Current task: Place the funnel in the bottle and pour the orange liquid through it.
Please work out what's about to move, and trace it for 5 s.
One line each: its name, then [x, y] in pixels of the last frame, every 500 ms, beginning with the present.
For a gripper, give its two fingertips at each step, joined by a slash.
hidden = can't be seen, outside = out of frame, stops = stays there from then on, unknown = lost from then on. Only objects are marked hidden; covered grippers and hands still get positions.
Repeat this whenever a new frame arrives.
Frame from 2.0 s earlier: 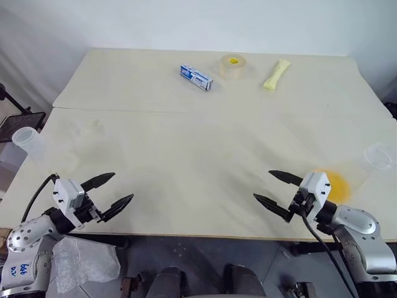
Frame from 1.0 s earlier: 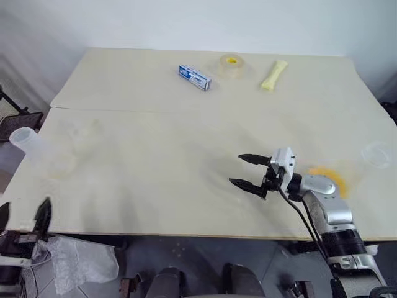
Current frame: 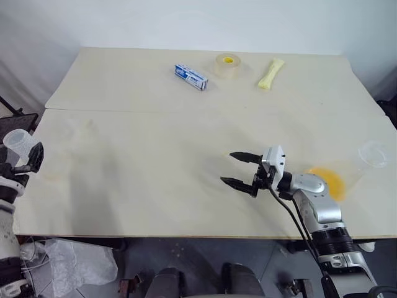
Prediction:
translucent conical flask: [37, 154] [94, 149] [166, 142] [212, 145] [218, 148] stops
clear funnel: [77, 130] [76, 129] [77, 128] [79, 127] [83, 123] [81, 124] [85, 122] [85, 122] [82, 123] [78, 124] [76, 123]
left gripper: [5, 147]/[41, 142] [76, 135]/[101, 135] [161, 123]/[176, 130] [216, 123]/[225, 135] [214, 126]/[220, 149] [156, 117]/[171, 135] [47, 158]/[77, 165] [39, 144]/[70, 147] [52, 125]/[81, 126] [63, 117]/[89, 118] [74, 122]/[77, 123]
right gripper: [229, 154]/[220, 178] [238, 152]/[228, 177] [250, 150]/[237, 176] [259, 151]/[244, 176] [265, 154]/[247, 179] [264, 156]/[250, 183] [264, 158]/[252, 184] [262, 157]/[252, 183] [268, 163]/[255, 189] [269, 162]/[256, 188] [269, 160]/[256, 185]

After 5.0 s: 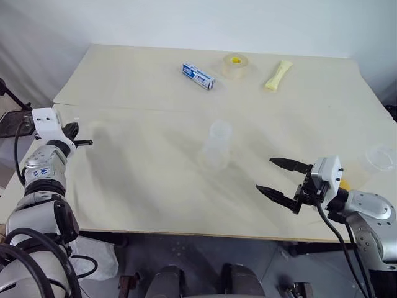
clear funnel: [76, 123] [92, 123] [123, 124] [123, 127] [115, 126] [117, 127] [121, 131] [127, 131] [142, 113] [173, 92] [205, 95]
left gripper: [74, 122]/[77, 123] [89, 122]/[92, 124] [150, 104]/[151, 107] [197, 88]/[197, 91] [145, 82]/[155, 92] [96, 104]/[121, 114] [112, 123]/[129, 129] [125, 128]/[130, 131] [141, 112]/[143, 115] [170, 97]/[171, 100] [196, 101]/[196, 104]
right gripper: [269, 160]/[256, 185] [269, 158]/[256, 184] [269, 156]/[255, 183] [258, 161]/[243, 187] [255, 165]/[240, 190] [254, 158]/[241, 186] [256, 162]/[244, 189] [258, 160]/[245, 186] [260, 153]/[246, 179] [262, 147]/[247, 173] [265, 146]/[248, 171]

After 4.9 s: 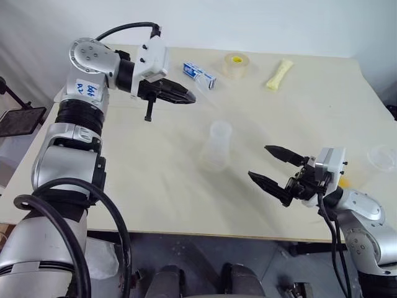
clear funnel: [203, 91] [212, 112] [218, 120] stops
large clear plastic bottle: [353, 174] [353, 174] [353, 174] [353, 174] [353, 174] [353, 174] [353, 174] [352, 174] [354, 174] [345, 157] [303, 116]
left gripper: [195, 98]/[195, 101] [200, 114]/[199, 117] [210, 117]/[207, 125] [221, 107]/[205, 137] [199, 65]/[199, 103] [178, 127]/[181, 151] [180, 131]/[184, 155] [182, 135]/[187, 159] [184, 137]/[189, 161] [181, 134]/[187, 160] [176, 128]/[181, 153]
right gripper: [264, 147]/[248, 172] [266, 145]/[247, 169] [265, 150]/[245, 174] [267, 151]/[247, 175] [282, 150]/[259, 170] [332, 171]/[302, 185] [353, 170]/[320, 175] [373, 168]/[339, 166] [388, 165]/[352, 154] [377, 136]/[343, 135] [329, 83]/[291, 99]

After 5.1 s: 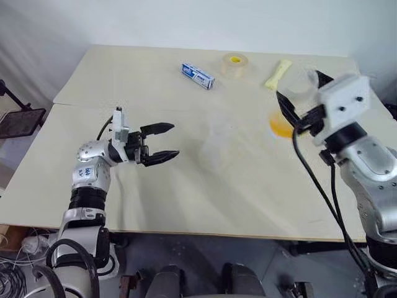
translucent conical flask: [215, 148] [213, 148] [210, 148] stops
clear funnel: [218, 123] [216, 122] [213, 122] stops
large clear plastic bottle: [292, 106] [263, 95] [263, 81] [263, 73] [259, 68] [255, 68] [256, 66] [257, 59] [257, 56] [256, 54] [254, 53]
right gripper: [315, 70]/[276, 91] [253, 79]/[237, 108] [235, 74]/[228, 109] [230, 77]/[229, 111] [223, 78]/[226, 112] [217, 81]/[224, 115] [218, 83]/[226, 115] [217, 78]/[227, 111] stops

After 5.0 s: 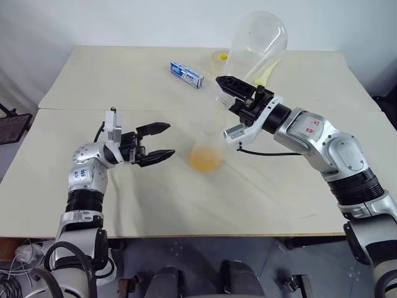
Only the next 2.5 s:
large clear plastic bottle: [254, 53] [253, 54] [267, 66] [313, 106] [313, 129] [313, 129]
left gripper: [171, 125]/[176, 151] [170, 126]/[175, 151] [170, 125]/[177, 148] [166, 122]/[177, 141] [161, 125]/[174, 142] [163, 126]/[174, 145]
right gripper: [215, 78]/[228, 109] [216, 79]/[227, 110] [241, 70]/[239, 101] [338, 76]/[309, 78] [343, 106]/[311, 106] [352, 62]/[318, 69]

